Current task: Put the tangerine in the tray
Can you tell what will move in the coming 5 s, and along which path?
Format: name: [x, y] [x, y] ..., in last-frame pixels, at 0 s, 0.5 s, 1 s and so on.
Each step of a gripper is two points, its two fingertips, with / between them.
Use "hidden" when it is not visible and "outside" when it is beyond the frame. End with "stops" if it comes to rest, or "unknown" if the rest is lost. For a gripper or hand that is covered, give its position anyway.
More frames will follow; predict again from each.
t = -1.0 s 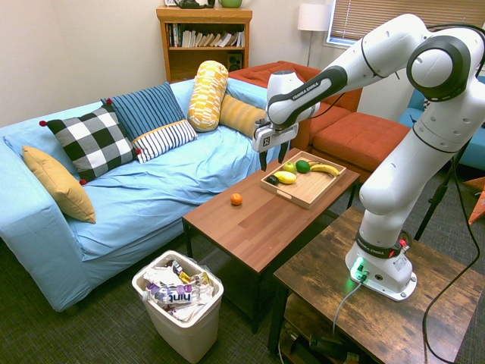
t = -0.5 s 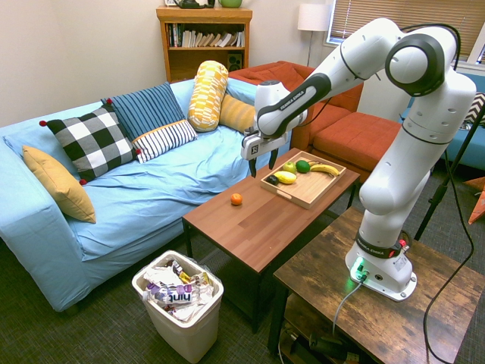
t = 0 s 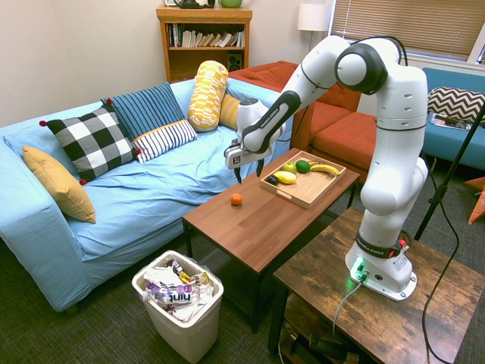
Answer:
orange tangerine: [236, 199] [236, 199] [235, 199] [236, 198] [237, 196] [238, 194] [262, 184] [291, 173] [305, 178] [307, 183] [307, 184]
robot gripper: [240, 184]/[258, 177] [233, 192]/[251, 186] [231, 198]/[247, 192] [230, 199]/[245, 194] [231, 198]/[244, 193] [232, 197]/[243, 192] [257, 187]/[267, 182] [286, 175]/[297, 171] [301, 180]/[311, 176] [302, 186]/[311, 182] [301, 187]/[311, 182]

